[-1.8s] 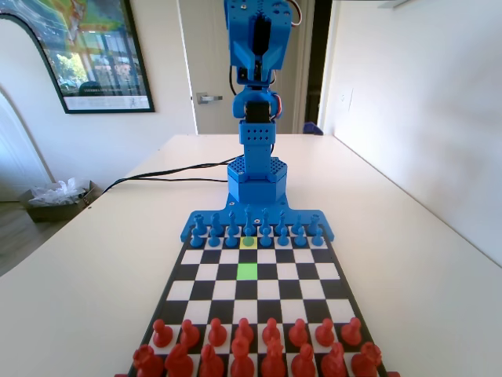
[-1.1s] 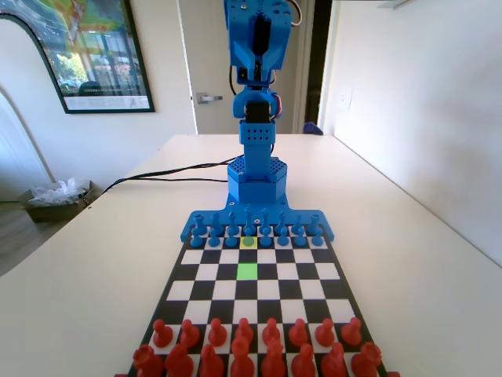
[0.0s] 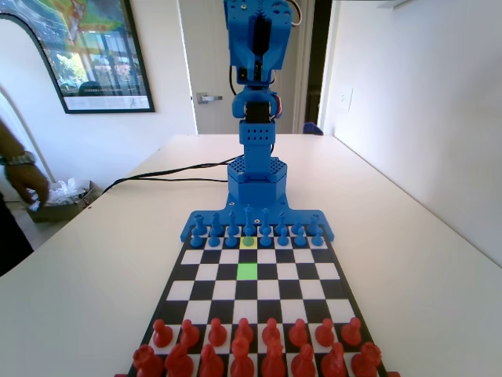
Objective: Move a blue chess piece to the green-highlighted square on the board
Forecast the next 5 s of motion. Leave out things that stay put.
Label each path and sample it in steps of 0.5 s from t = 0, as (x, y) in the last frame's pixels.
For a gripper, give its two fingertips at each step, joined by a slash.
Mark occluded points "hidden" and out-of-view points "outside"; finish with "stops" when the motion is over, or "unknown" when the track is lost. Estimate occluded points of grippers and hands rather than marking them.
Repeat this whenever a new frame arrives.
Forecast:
gripper: (251, 98)/(259, 98) (251, 98)/(259, 98) (252, 98)/(258, 98) (251, 97)/(252, 97) (252, 97)/(253, 97) (253, 80)/(254, 80) (256, 47)/(257, 47) (243, 84)/(244, 84) (232, 146)/(233, 146) (226, 179)/(226, 179) (234, 205)/(235, 206)

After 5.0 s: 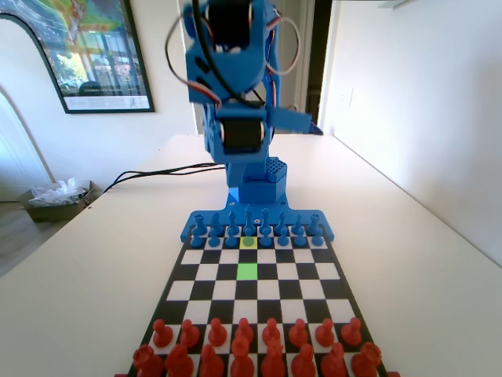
gripper: (236, 207)/(236, 208) (241, 226)/(242, 228) (242, 234)/(243, 238) (245, 235)/(246, 239) (246, 237)/(247, 241) (244, 240)/(245, 244) (242, 241)/(243, 245) (244, 241)/(246, 245) (245, 243)/(246, 247) stops

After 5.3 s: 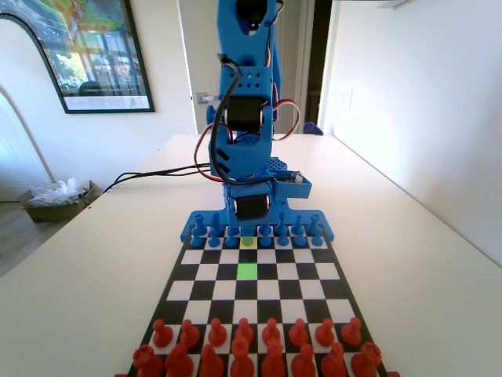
blue pawn: (248, 236) (247, 241) (247, 246) (246, 251) (246, 259) (246, 263) stops
gripper: (246, 245)/(246, 246) (243, 242)/(243, 244) (243, 249)/(244, 251) (244, 262)/(245, 264) (244, 269)/(245, 271) (244, 274)/(244, 276) (242, 275)/(244, 281) (237, 263)/(238, 266) (243, 203)/(243, 203) (257, 128)/(258, 128) (251, 102)/(251, 102)

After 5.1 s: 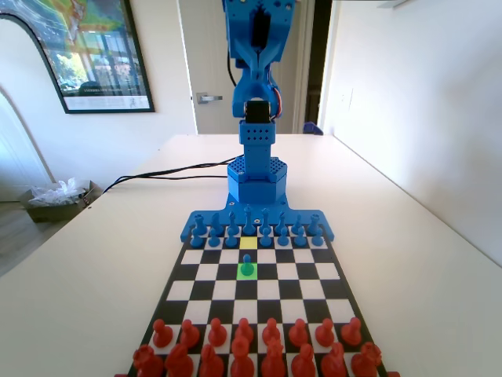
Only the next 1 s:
gripper: (250, 104)/(251, 104) (253, 109)/(254, 109) (253, 97)/(259, 97)

